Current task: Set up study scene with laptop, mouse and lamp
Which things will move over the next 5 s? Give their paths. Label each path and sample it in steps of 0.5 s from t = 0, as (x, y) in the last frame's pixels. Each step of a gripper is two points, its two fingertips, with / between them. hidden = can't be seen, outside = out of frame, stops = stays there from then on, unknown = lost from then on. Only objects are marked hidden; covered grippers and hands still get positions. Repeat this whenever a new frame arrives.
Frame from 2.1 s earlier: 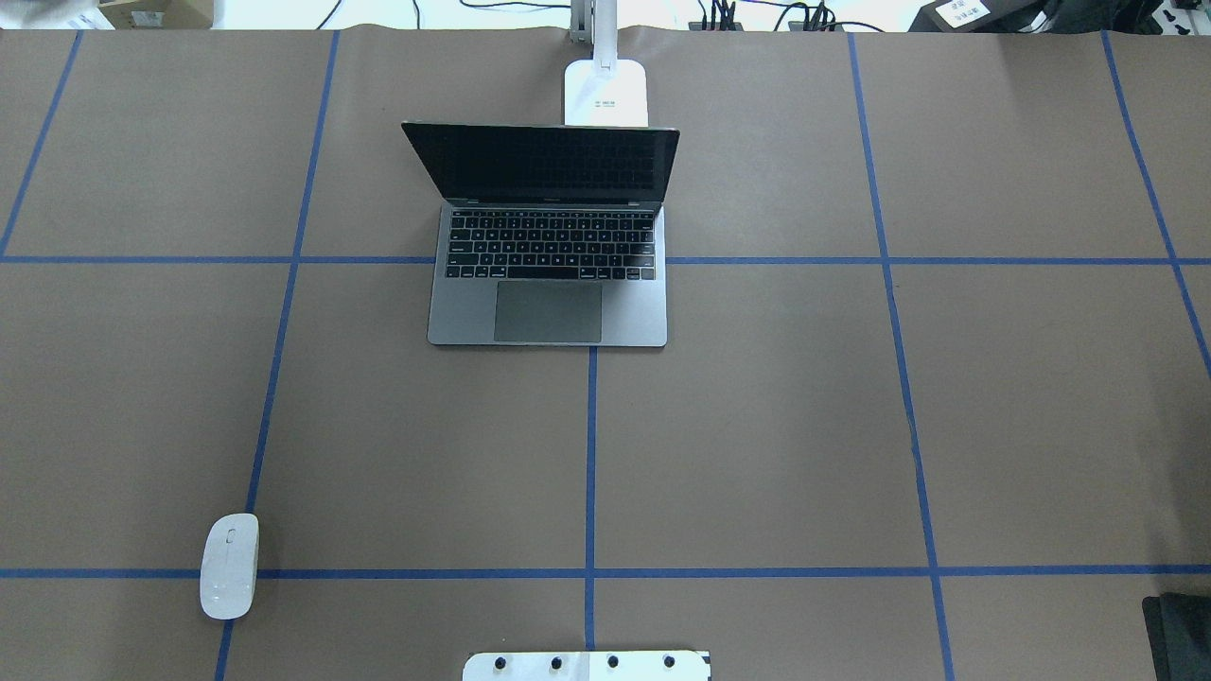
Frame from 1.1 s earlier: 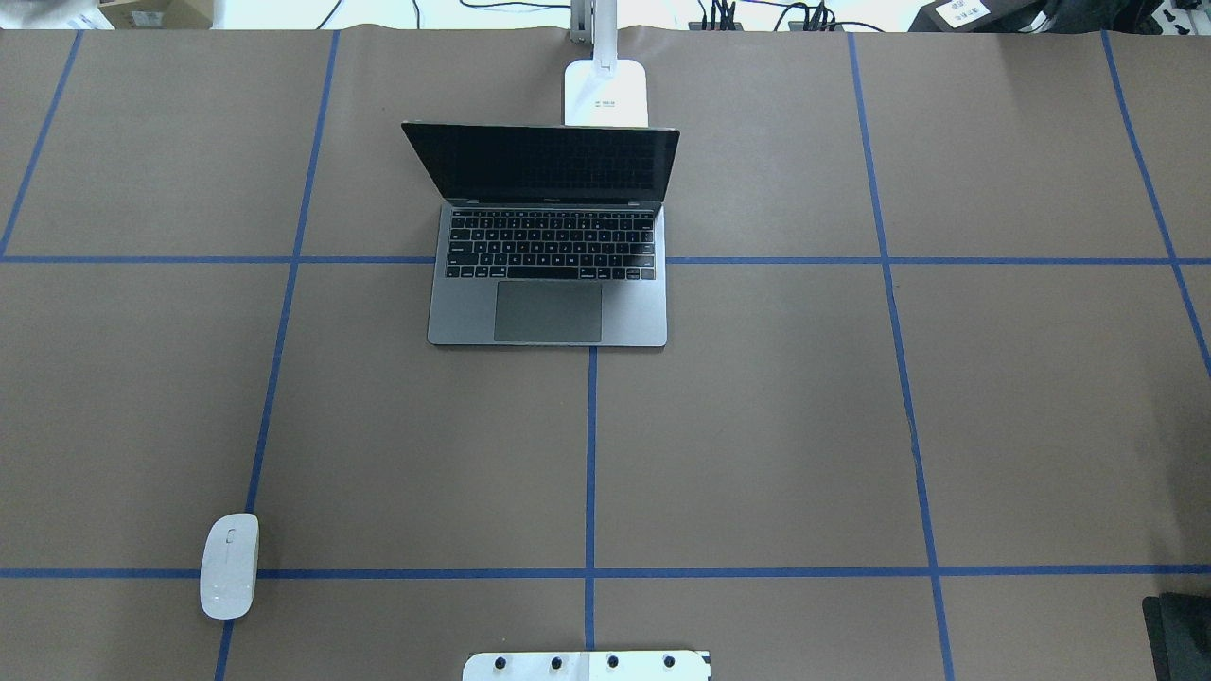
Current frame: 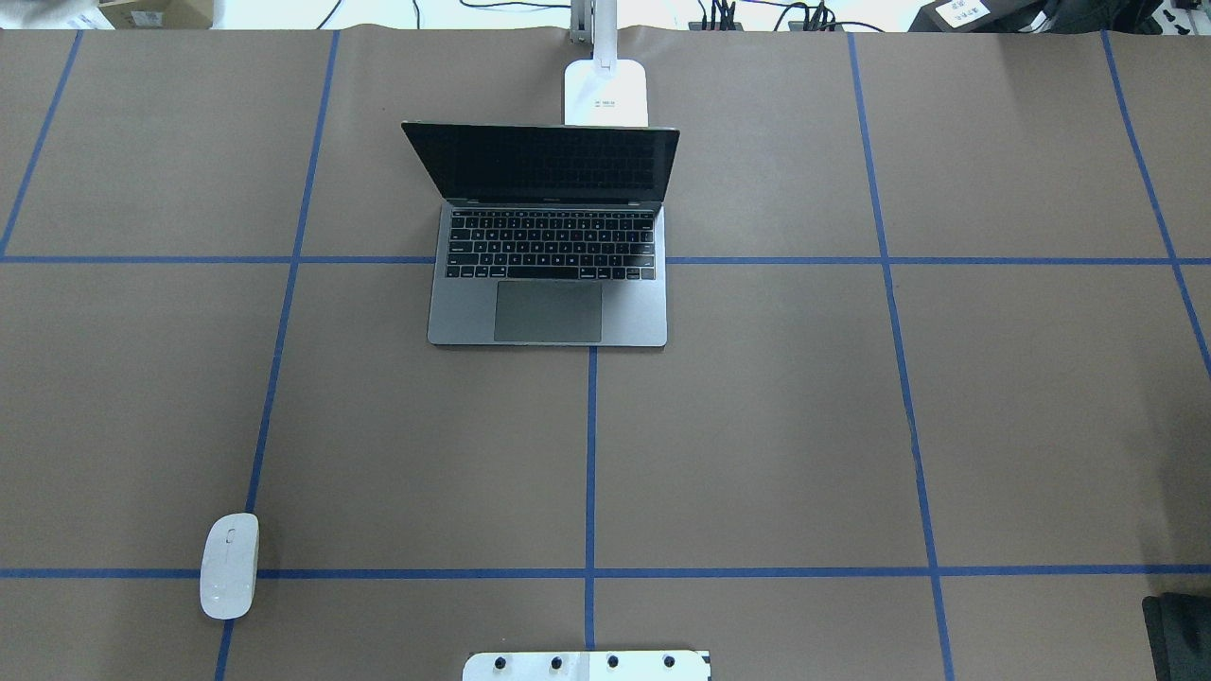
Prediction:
black mouse pad: (1184, 647) (1183, 648) (1181, 650) (1169, 652) (1140, 642) (1090, 619) (1042, 559) (999, 492) (958, 433) (903, 389) (860, 366)
robot's right gripper: outside outside outside outside (1191, 645)/(1192, 644) (1131, 604)/(1132, 604) (1085, 538)/(1086, 538) (1029, 453)/(1030, 453) (993, 402)/(994, 402) (933, 362)/(934, 362) (877, 339)/(878, 339)

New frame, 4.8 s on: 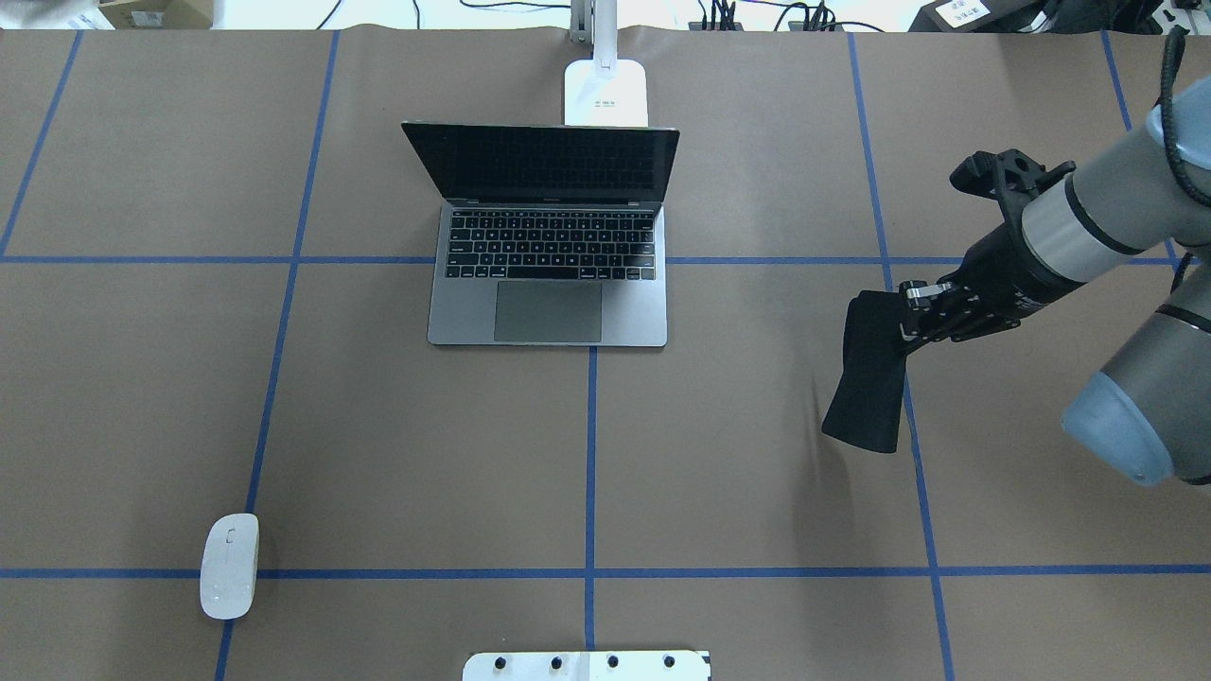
black mouse pad: (869, 371) (850, 361) (831, 352) (817, 330) (803, 296) (791, 294) (779, 299) (768, 305) stops
robot's right gripper: (900, 346)/(901, 346) (860, 332)/(861, 332) (850, 316)/(852, 316) (839, 289)/(840, 289) (830, 252)/(831, 252) (820, 226)/(822, 226) (798, 205)/(843, 209) (780, 195)/(864, 203) (810, 201)/(894, 209) (879, 234)/(964, 238) (940, 278)/(1025, 275)

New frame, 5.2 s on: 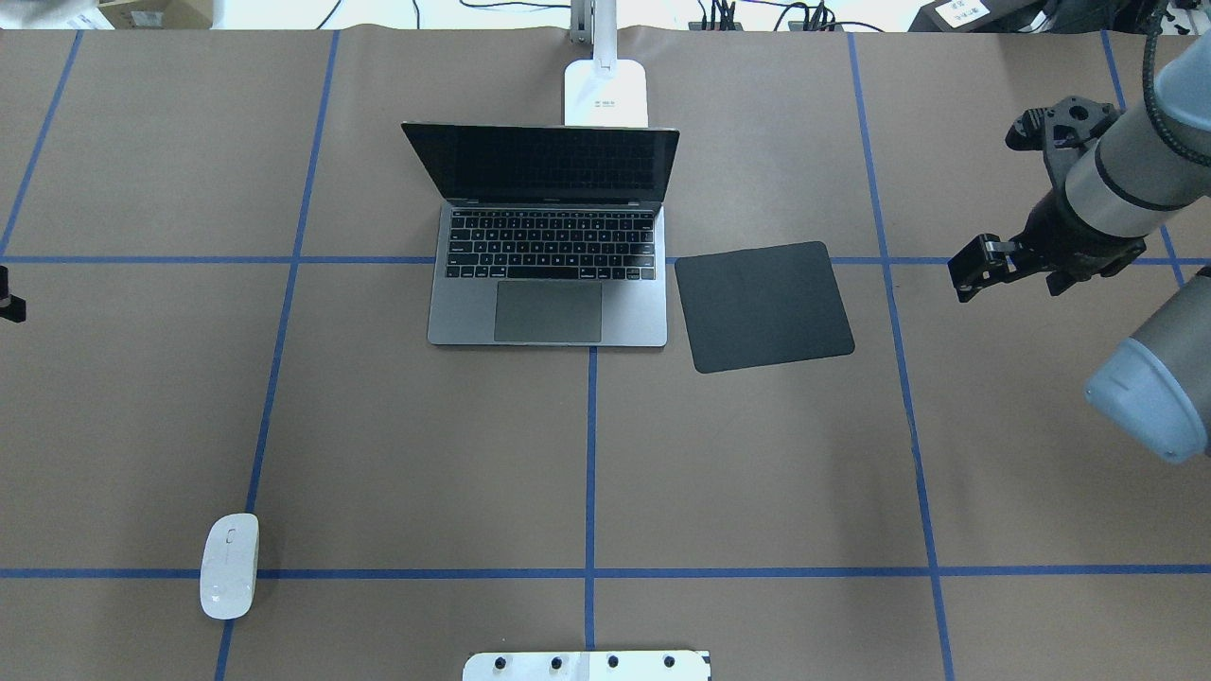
white computer mouse: (229, 566) (229, 566) (229, 566) (229, 566) (229, 566) (229, 566) (228, 566) (225, 566) (225, 567) (234, 573) (282, 561)
robot's left gripper: outside/(25, 316) (41, 383)/(134, 364) (95, 427)/(186, 415) (166, 472)/(251, 465) (185, 507)/(267, 504) (178, 538)/(261, 538) (182, 558)/(262, 558) (198, 561)/(256, 561) (203, 562)/(255, 562) (214, 566)/(266, 567) (248, 566)/(299, 566)
robot's right gripper: (969, 293)/(1054, 286) (1066, 317)/(1149, 300) (1166, 331)/outside (1207, 342)/outside outside outside stops

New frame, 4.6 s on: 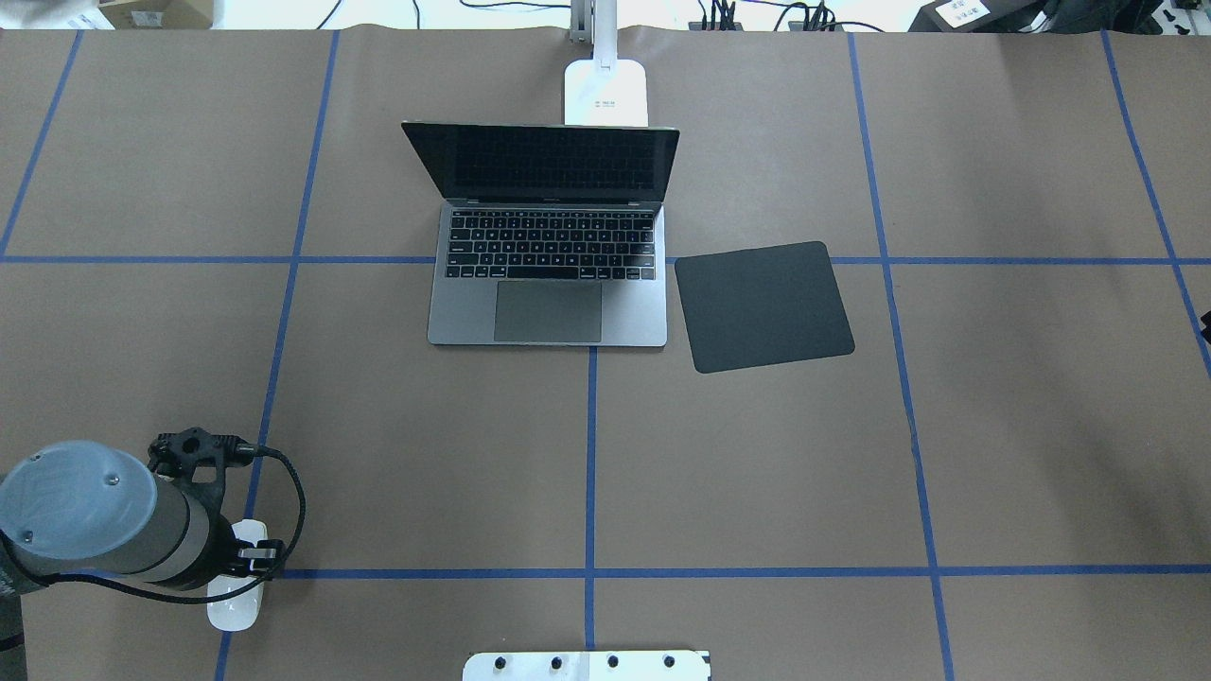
white computer mouse: (237, 575) (297, 557) (366, 525) (438, 489) (520, 444) (601, 400) (675, 358) (729, 325) (752, 313) (745, 323) hidden
robot's left gripper: (219, 569)/(271, 570) (270, 557)/(322, 556) (356, 511)/(409, 509) (415, 488)/(467, 483) (497, 455)/(548, 445) (577, 403)/(625, 389) (656, 359)/(703, 341) (713, 326)/(758, 304) (725, 312)/(767, 291) (716, 326)/(757, 305) (702, 320)/(757, 291)
robot's right gripper: outside outside outside outside outside (1208, 346)/outside (1208, 349)/outside (1205, 354)/outside (1196, 358)/outside stops

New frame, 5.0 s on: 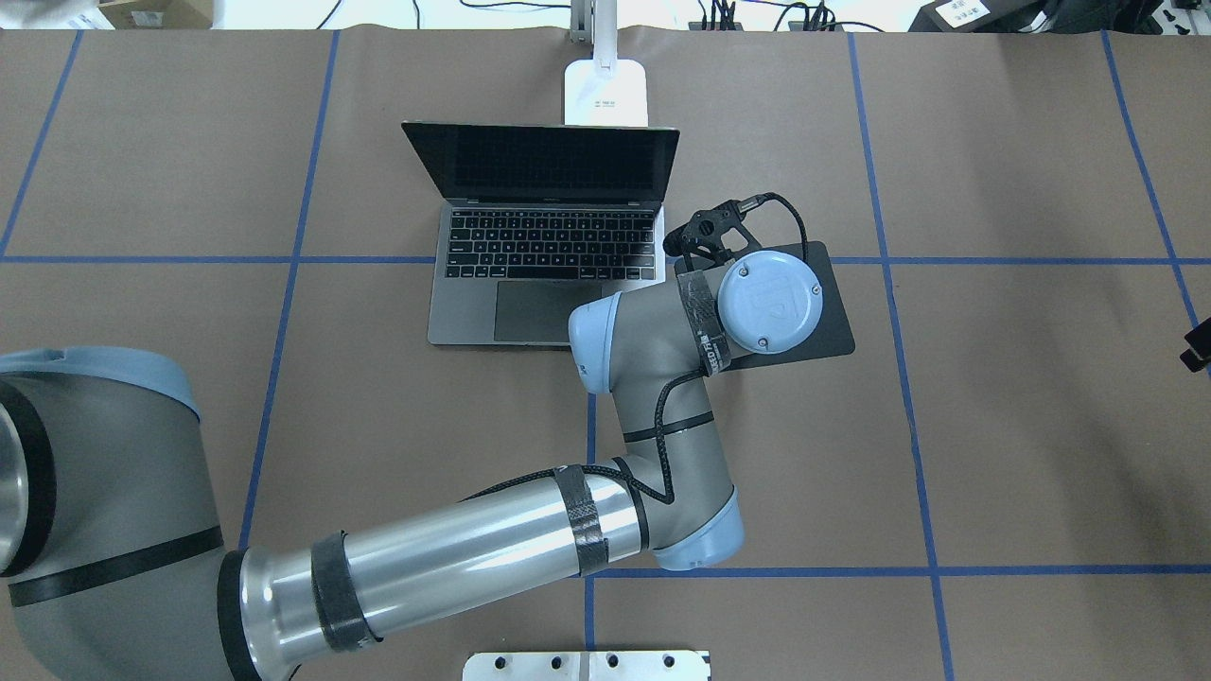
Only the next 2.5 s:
robot's left gripper: (702, 319)/(757, 290) (705, 311)/(771, 280) (594, 317)/(670, 289) (400, 318)/(485, 299) (207, 297)/(296, 293) (27, 245)/(117, 251)
robot's right gripper: (1198, 362)/outside (1198, 361)/outside outside outside outside outside

